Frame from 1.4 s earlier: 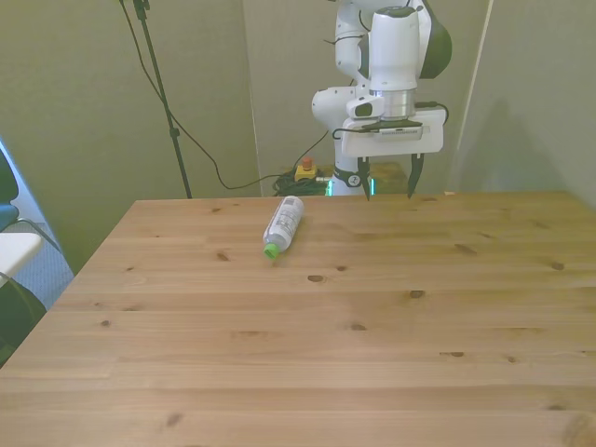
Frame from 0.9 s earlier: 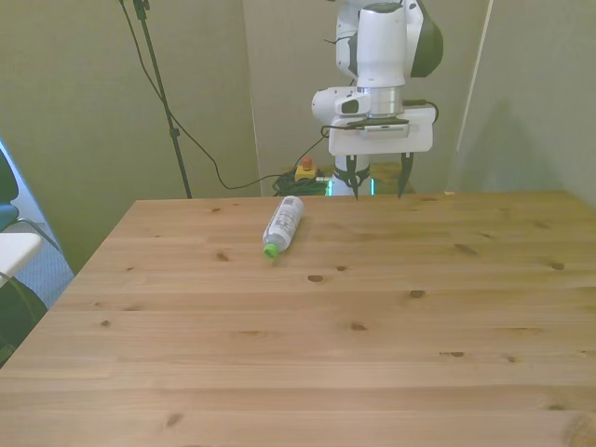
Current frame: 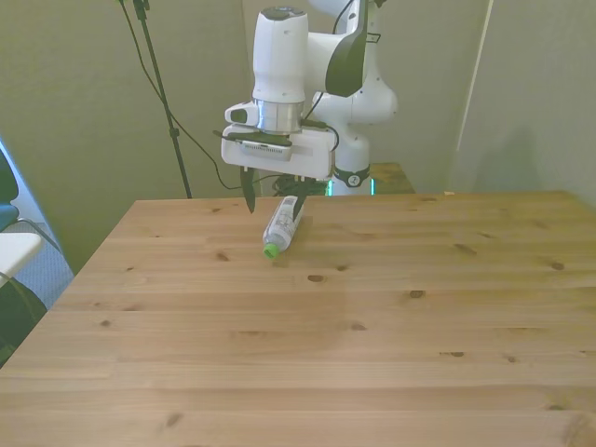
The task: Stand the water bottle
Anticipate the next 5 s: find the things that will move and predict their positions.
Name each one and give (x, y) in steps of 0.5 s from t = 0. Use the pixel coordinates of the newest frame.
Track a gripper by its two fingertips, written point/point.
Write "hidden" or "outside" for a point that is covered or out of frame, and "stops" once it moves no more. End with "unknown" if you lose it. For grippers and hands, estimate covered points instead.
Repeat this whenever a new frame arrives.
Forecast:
white plastic bottle with green cap: (283, 225) (283, 225) (283, 226) (283, 226) (284, 226) (286, 226) (296, 215) (297, 213) (300, 236) (321, 277) (336, 318)
gripper: (254, 209)/(292, 217) (250, 239)/(286, 249) (256, 249)/(292, 259) (256, 249)/(288, 258) (259, 250)/(281, 257) (267, 250)/(277, 253) (273, 214)/(283, 218) (279, 190)/(288, 195) (270, 183)/(277, 189) (307, 229)/(314, 236) (324, 269)/(331, 279)

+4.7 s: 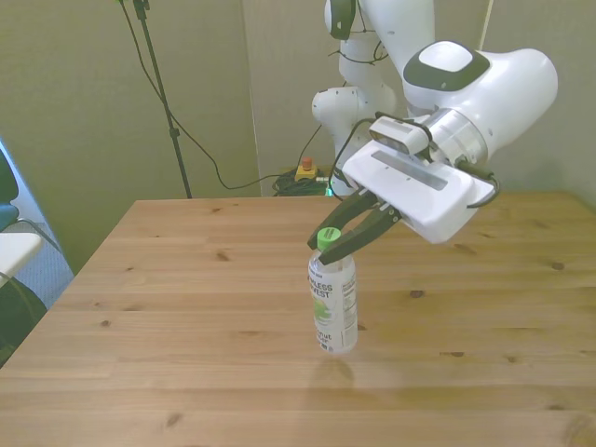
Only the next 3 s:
white plastic bottle with green cap: (332, 295) (335, 320) (333, 321) (328, 313) (325, 306) stops
gripper: (317, 245)/(324, 253) (324, 277)/(331, 288) (324, 277)/(331, 288) (315, 255)/(330, 280) (322, 205)/(356, 238) (337, 170)/(377, 193) (359, 171)/(401, 178)

